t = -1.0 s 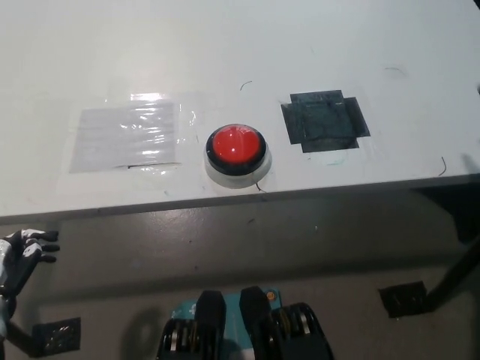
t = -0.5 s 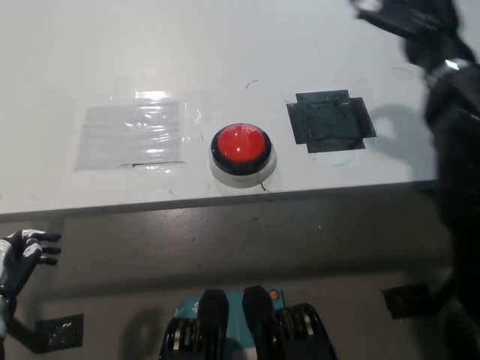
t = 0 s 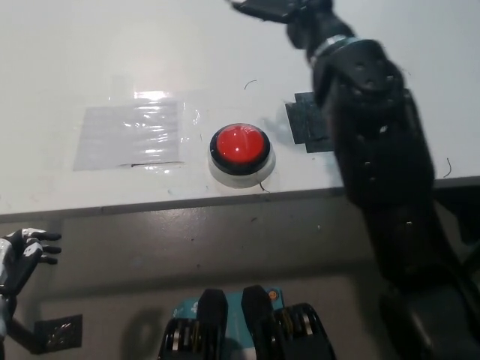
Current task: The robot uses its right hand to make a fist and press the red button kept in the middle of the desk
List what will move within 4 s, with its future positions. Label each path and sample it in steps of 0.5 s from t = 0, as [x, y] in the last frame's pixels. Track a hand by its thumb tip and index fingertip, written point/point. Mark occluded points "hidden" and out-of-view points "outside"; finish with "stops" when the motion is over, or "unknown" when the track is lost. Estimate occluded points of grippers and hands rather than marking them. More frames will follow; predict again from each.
left robot hand: [61, 250]/[61, 236] [61, 246]/[61, 231] [63, 238]/[63, 223] [64, 231]/[64, 218] [63, 223]/[63, 209] [63, 228]/[64, 214] [62, 235]/[63, 221] [61, 236]/[61, 221] [59, 237]/[59, 223]
right robot hand: outside [180, 46]/[200, 51] [201, 100]/[214, 96] [208, 119]/[222, 117] [208, 120]/[223, 120] [207, 109]/[221, 106] [203, 40]/[218, 31] outside [410, 25]/[422, 4]

